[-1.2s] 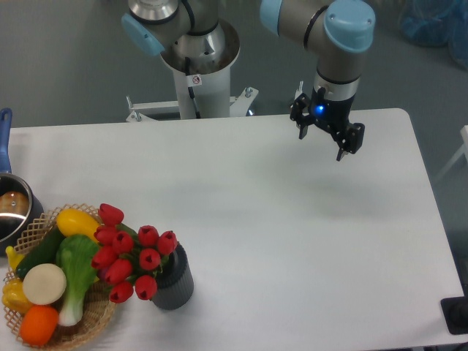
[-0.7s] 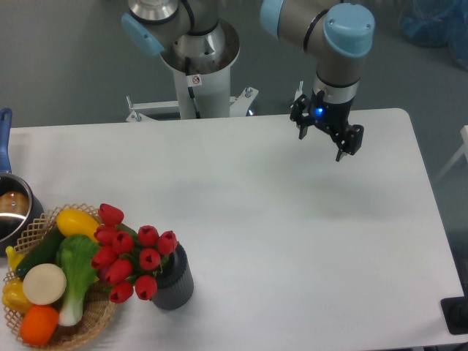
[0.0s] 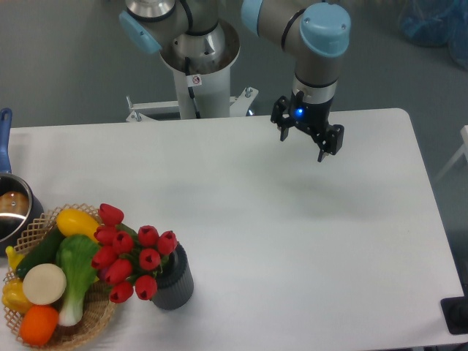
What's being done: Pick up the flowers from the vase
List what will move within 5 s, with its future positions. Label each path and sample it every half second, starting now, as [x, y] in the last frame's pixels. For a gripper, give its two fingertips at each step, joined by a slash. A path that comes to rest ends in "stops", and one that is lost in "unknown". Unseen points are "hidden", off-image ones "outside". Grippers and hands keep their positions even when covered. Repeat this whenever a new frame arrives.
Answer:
red tulip bouquet: [134, 255] [134, 255] [134, 255] [134, 255] [134, 255] [134, 255] [134, 255] [134, 255] [129, 251] [126, 248] [130, 249]
gripper: [317, 159]/[284, 139] [305, 168]/[267, 152] [283, 179]/[246, 161] [256, 201]/[219, 177] [226, 229]/[191, 199] [205, 252]/[171, 218] [198, 261]/[165, 225] [175, 265]/[144, 227] [159, 260]/[141, 237] [153, 255]/[144, 243] [157, 253]/[150, 245]

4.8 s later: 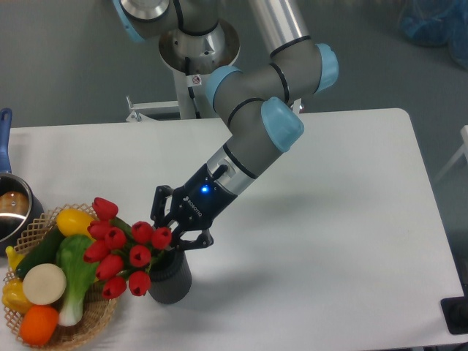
red tulip bouquet: [128, 249] [135, 247] [139, 242] [138, 226] [148, 207] [160, 186] [192, 175] [242, 191] [292, 215] [320, 223] [325, 226]
gripper: [155, 254]/[147, 244] [162, 250]/[154, 241] [165, 246]/[157, 237] [161, 234]/[153, 224] [164, 222]/[155, 211] [180, 204]/[169, 193] [207, 191]/[197, 180] [268, 199]/[255, 192] [316, 207]/[303, 202] [349, 206]/[339, 204] [343, 202]/[332, 199]

